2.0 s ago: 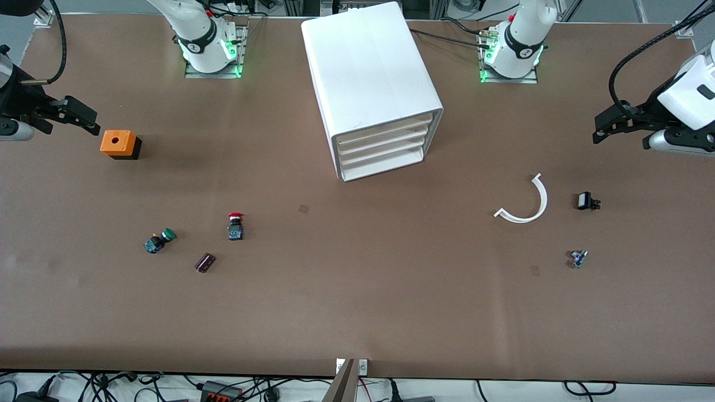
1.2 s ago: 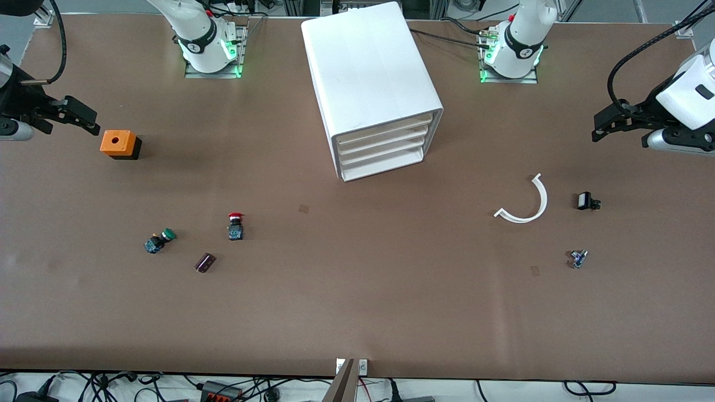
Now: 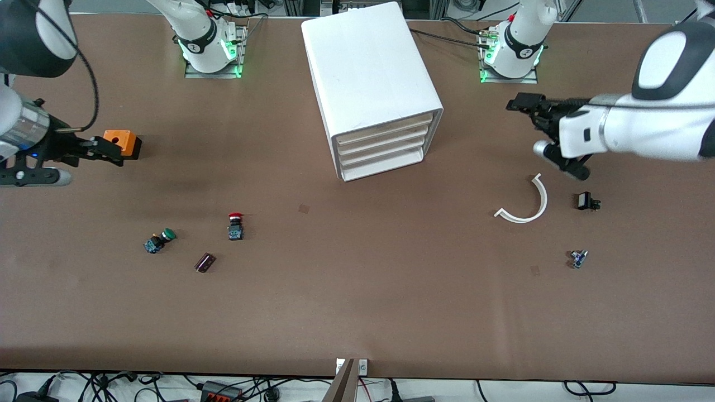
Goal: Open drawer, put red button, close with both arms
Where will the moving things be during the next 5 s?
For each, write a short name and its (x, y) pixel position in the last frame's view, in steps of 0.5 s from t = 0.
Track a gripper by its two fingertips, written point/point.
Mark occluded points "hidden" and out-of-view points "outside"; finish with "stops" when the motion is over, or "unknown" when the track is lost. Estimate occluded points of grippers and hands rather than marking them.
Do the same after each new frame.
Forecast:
white drawer: (377, 111) (377, 111) (377, 111) (377, 111) (377, 116) (379, 125) (380, 134) (382, 144) (384, 153) stops
robot's left gripper: (508, 106)/(535, 124) (446, 143)/(466, 162) (420, 149)/(430, 169) (408, 141)/(414, 158) (400, 131)/(405, 145) (399, 133)/(400, 136) (398, 147)/(399, 150) (408, 180)/(410, 184) (419, 176)/(426, 195) (465, 177)/(488, 193) (519, 200)/(555, 209)
robot's right gripper: (79, 163)/(120, 162) (112, 166)/(152, 161) (124, 172)/(163, 168) (134, 176)/(173, 170) (137, 182)/(176, 175) (167, 209)/(202, 202) (197, 225)/(228, 218) (211, 226)/(240, 219) (217, 225)/(245, 218) (227, 224)/(240, 221) (231, 242)/(242, 239)

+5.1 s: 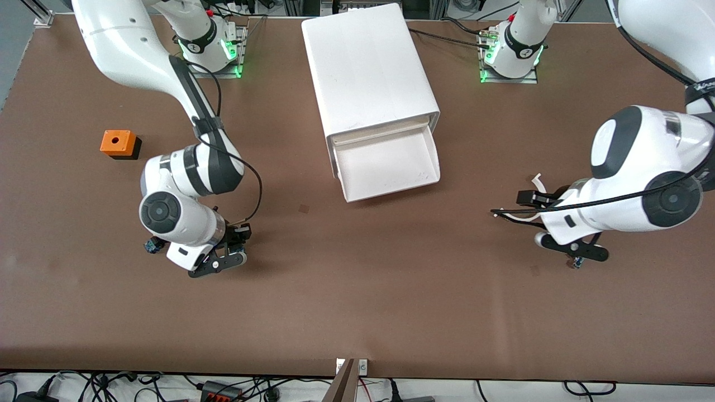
red push button: (239, 233) (290, 226) hidden hidden hidden hidden hidden (384, 169) (384, 169) (384, 167) (381, 154)
robot's left gripper: (523, 202)/(560, 211) (541, 219)/(578, 224) (537, 220)/(572, 224) (538, 219)/(573, 223) (537, 219)/(573, 223) (536, 218)/(572, 222) (533, 218)/(568, 222) (500, 226)/(532, 228) (425, 215)/(456, 211) (393, 206)/(422, 200) (382, 180)/(412, 174)
robot's right gripper: (230, 243)/(241, 240) (278, 221)/(290, 215) (342, 183)/(354, 177) (369, 167)/(380, 162) (377, 162)/(387, 157) (372, 166)/(388, 160) (360, 176)/(394, 168) (255, 215)/(293, 216) (170, 224)/(209, 228) (113, 213)/(155, 214) (42, 201)/(88, 203)

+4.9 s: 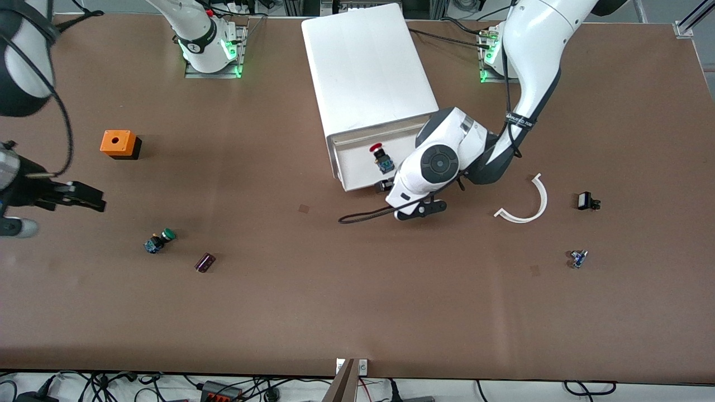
red push button: (382, 157) (378, 140) hidden hidden hidden hidden hidden hidden hidden hidden hidden
white drawer: (383, 148) (379, 129) (378, 118) (376, 113) stops
robot's left gripper: (383, 186)/(413, 179) (377, 164)/(406, 158) (372, 156)/(402, 151) (370, 153)/(399, 148) (396, 175)/(427, 169) (478, 192)/(515, 188) (553, 175)/(595, 182) (593, 139)/(640, 146) (587, 144)/(632, 152) (589, 138)/(634, 147) (590, 138)/(635, 147)
robot's right gripper: (54, 205)/(99, 206) (33, 171)/(79, 173) (46, 157)/(90, 158) (55, 147)/(98, 149) (56, 147)/(99, 149) (58, 148)/(101, 149) (61, 142)/(103, 143) (54, 139)/(97, 140) stops

